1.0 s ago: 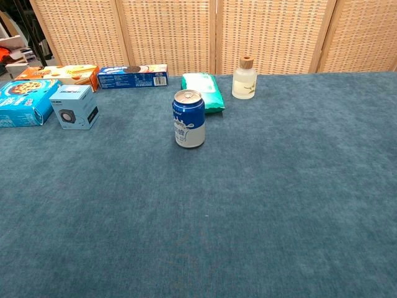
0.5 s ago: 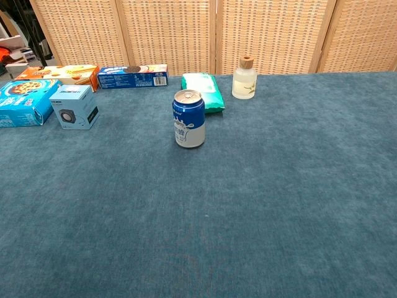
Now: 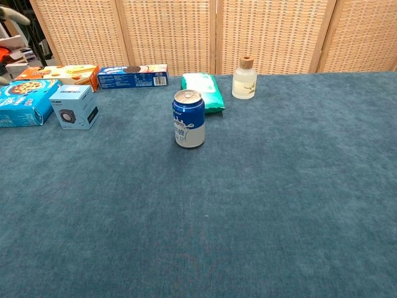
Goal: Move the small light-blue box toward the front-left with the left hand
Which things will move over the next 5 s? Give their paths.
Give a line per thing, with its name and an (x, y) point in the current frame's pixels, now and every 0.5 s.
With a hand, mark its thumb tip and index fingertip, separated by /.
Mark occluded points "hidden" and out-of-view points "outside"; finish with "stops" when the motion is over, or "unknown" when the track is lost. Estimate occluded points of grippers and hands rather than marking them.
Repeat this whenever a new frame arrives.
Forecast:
small light-blue speaker box: (74, 107) (74, 107) (74, 107) (70, 107) (57, 102) (28, 146) (18, 171) (19, 172) (20, 171) (23, 169) (19, 180)
left five-fingered robot hand: (7, 83)/(29, 22) (48, 106)/(71, 60) (59, 114)/(79, 73) (63, 110)/(78, 85) (47, 108)/(64, 77) (12, 156)/(37, 117) (0, 176)/(17, 128) (0, 170)/(14, 114) (1, 173)/(30, 124) (2, 170)/(34, 133) (1, 174)/(35, 152)

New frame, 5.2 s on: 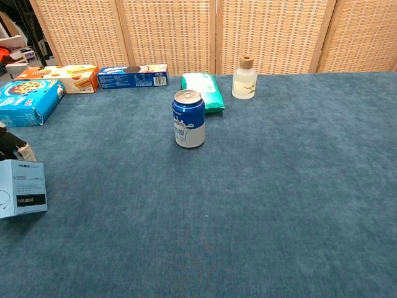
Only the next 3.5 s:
small light-blue speaker box: (16, 188) (26, 179) (26, 179) (25, 180) (23, 179) (15, 175) (5, 192) (6, 192)
left five-fingered robot hand: (0, 177)/(35, 163) (5, 144)/(47, 101) (0, 174)/(27, 127) (8, 187)/(31, 144) (13, 189)/(35, 150) (3, 179)/(29, 144) (0, 189)/(13, 166) (0, 184)/(19, 160)

